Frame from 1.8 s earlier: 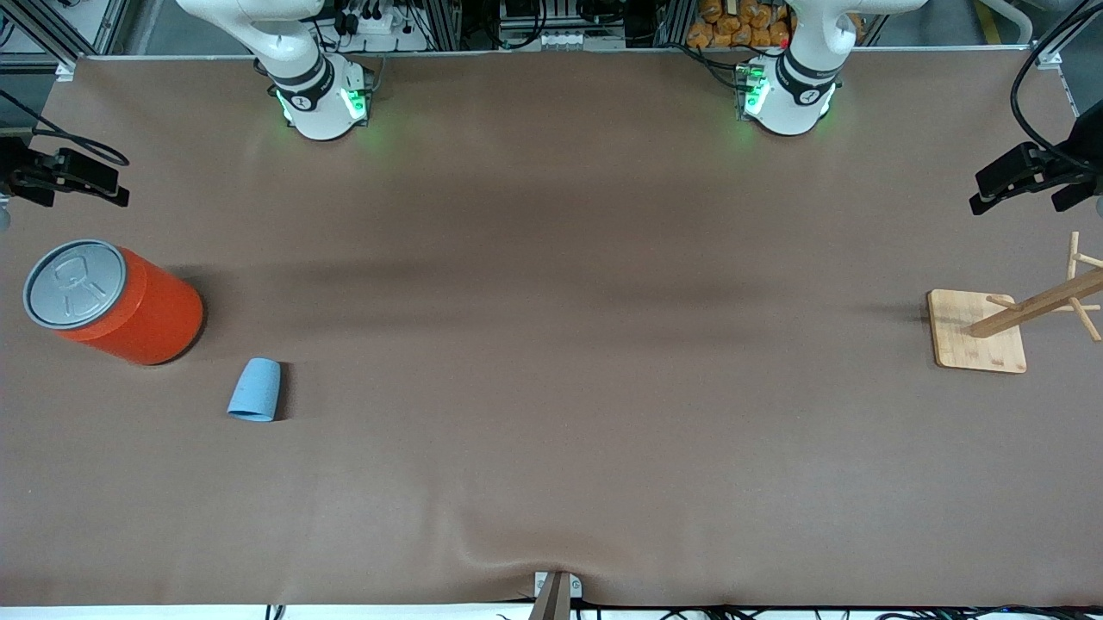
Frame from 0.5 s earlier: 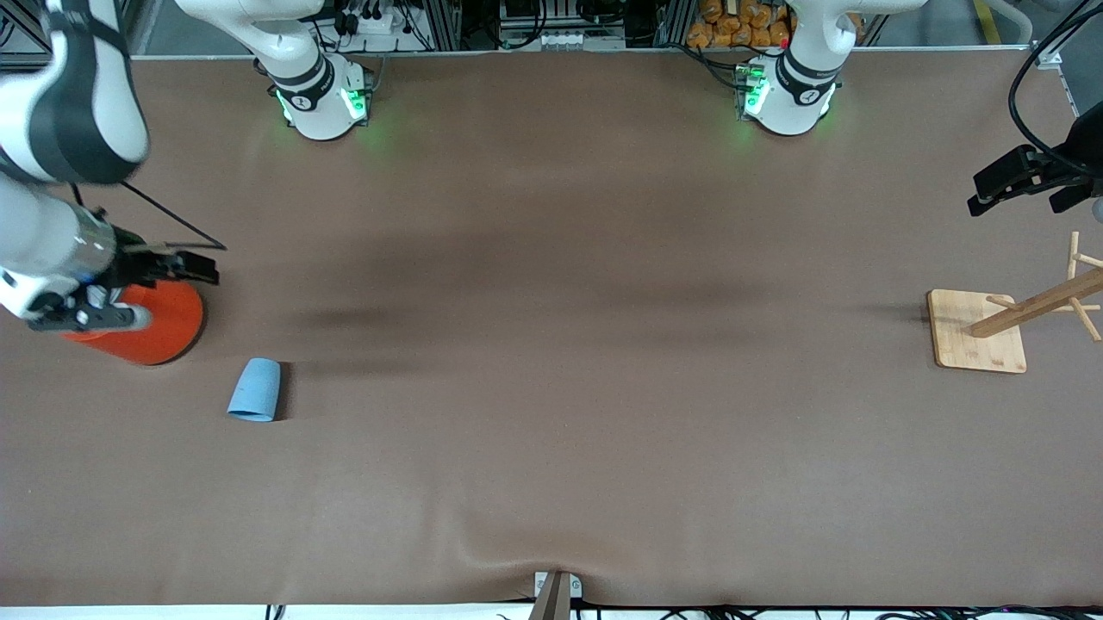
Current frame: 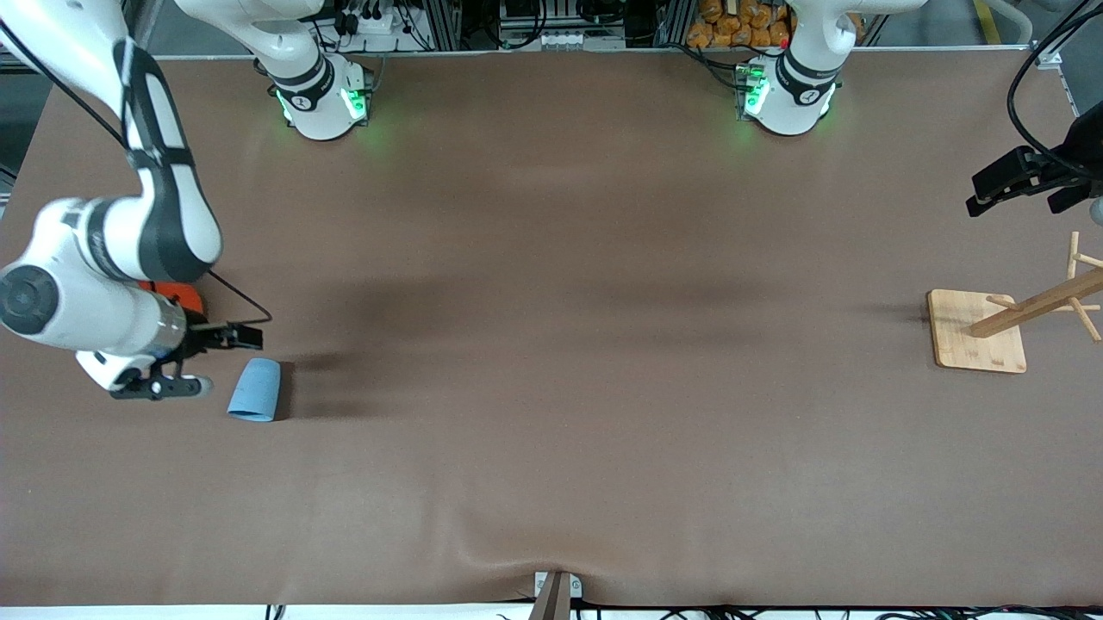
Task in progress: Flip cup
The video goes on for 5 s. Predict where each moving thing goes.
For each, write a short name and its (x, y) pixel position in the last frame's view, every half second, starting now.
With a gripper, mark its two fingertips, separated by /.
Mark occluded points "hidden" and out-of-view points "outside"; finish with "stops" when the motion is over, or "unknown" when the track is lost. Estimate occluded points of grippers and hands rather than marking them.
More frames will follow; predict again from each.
light blue cup: (255, 389) (254, 392) (253, 395) (252, 398) (268, 403) (286, 408) (394, 362) (499, 312) (567, 283) (583, 296) (578, 307)
robot's left gripper: (972, 211)/(1047, 207) (970, 209)/(1045, 205) (968, 210)/(1043, 206) (968, 210)/(1042, 206) (967, 210)/(1042, 207) (967, 210)/(1042, 207) (967, 210)/(1042, 207) (966, 211)/(1040, 208) (959, 217)/(1033, 214) (950, 221)/(1021, 219) (949, 221)/(1020, 220)
robot's right gripper: (206, 348)/(257, 345) (232, 383)/(279, 379) (229, 393)/(276, 389) (220, 398)/(266, 386) (218, 402)/(252, 383) (262, 419)/(281, 384) (374, 390)/(373, 353) (492, 338)/(483, 300) (570, 289)/(565, 253) (580, 312)/(575, 279) (569, 326)/(566, 295)

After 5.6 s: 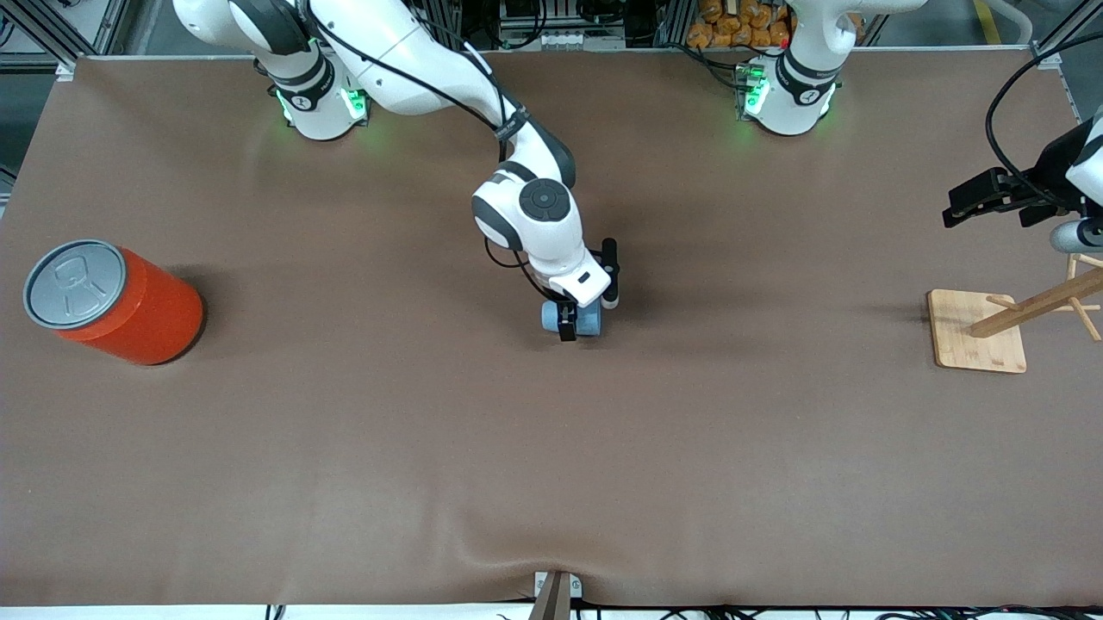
robot's left gripper: (947, 222)/(1018, 220) (945, 222)/(1015, 221) (897, 231)/(955, 235) (809, 273)/(849, 275) (702, 292)/(736, 298) (652, 301)/(678, 308) (606, 314)/(628, 322) (591, 320)/(610, 326) (578, 317)/(595, 321) (573, 319)/(582, 321) (578, 323)/(579, 323)
robot's right gripper: (572, 336)/(572, 296) (578, 306)/(591, 264) (514, 321)/(550, 285) (369, 402)/(421, 376) (307, 394)/(363, 373) (184, 347)/(248, 337) (110, 287)/(181, 281) (79, 263)/(149, 260) (68, 239)/(138, 237) (78, 230)/(146, 229) (86, 223)/(154, 220)

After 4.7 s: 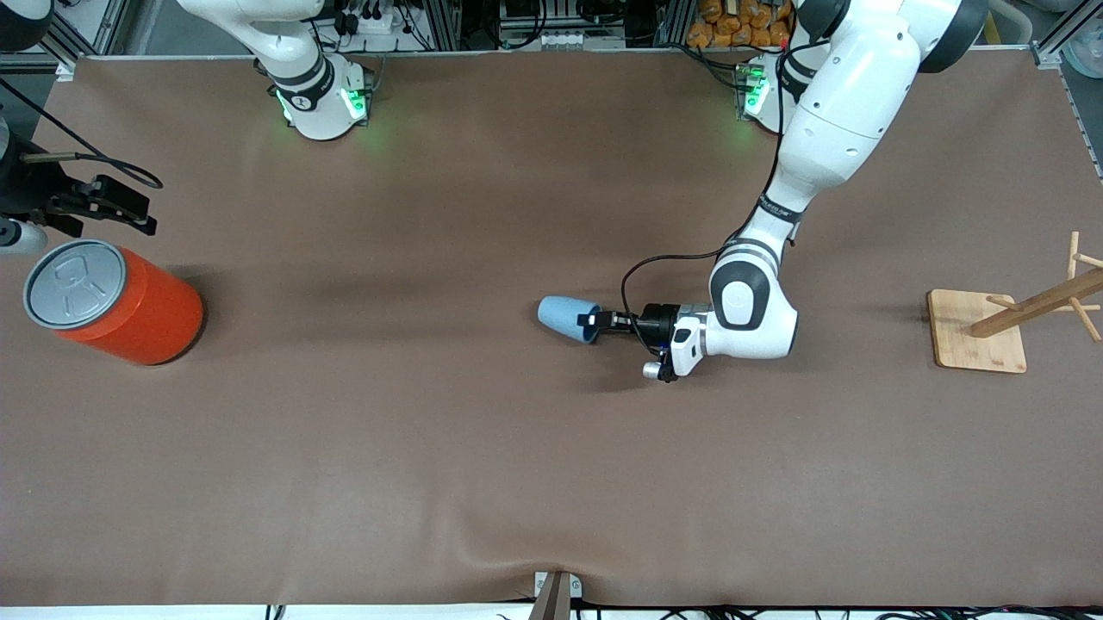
light blue cup: (569, 319) (567, 325) (600, 328) (675, 338) (779, 340) (815, 328) (796, 318) stops
robot's left gripper: (577, 320)/(579, 321) (574, 329)/(575, 329) (593, 327)/(594, 327) (669, 345)/(672, 345) (773, 343)/(776, 344) (807, 320)/(809, 320) (783, 313)/(789, 313) (770, 314)/(811, 319) (792, 315)/(849, 322) (828, 322)/(888, 328) (838, 311)/(899, 316)
robot's right gripper: (83, 230)/(151, 229) (75, 206)/(144, 203) (70, 203)/(141, 200) (98, 219)/(161, 214) (91, 228)/(147, 227) (90, 232)/(146, 231) (65, 231)/(122, 231) (59, 218)/(115, 218) (58, 237)/(114, 238) (37, 237)/(105, 240) (73, 233)/(145, 248)

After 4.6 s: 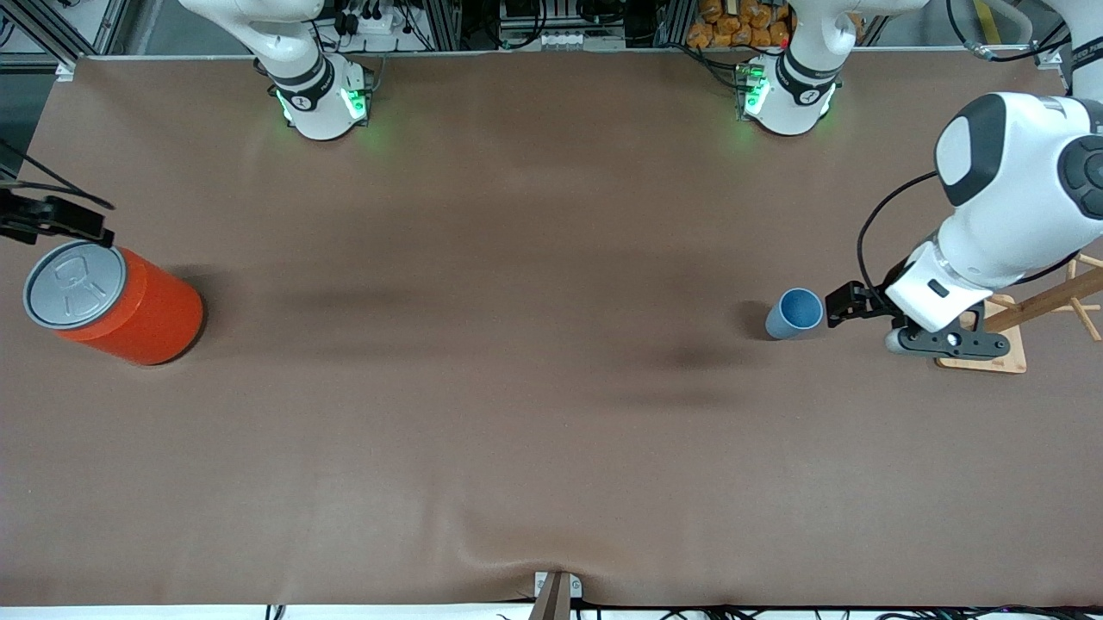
robot's left gripper: (832, 323)/(891, 328) (842, 306)/(903, 311) (892, 194)/(962, 196) (894, 193)/(964, 195) (935, 197)/(1008, 196) (945, 199)/(1018, 196) (956, 199)/(1029, 196) (953, 200)/(1025, 197) (950, 200)/(1022, 197) stops
robot's right gripper: (39, 237)/(111, 240) (69, 233)/(140, 249) (61, 232)/(133, 249) (66, 236)/(135, 250) (58, 228)/(122, 240) (61, 219)/(125, 231) (64, 214)/(127, 226) (62, 214)/(127, 222) (59, 215)/(128, 215) (58, 215)/(127, 214) (43, 212)/(113, 212)

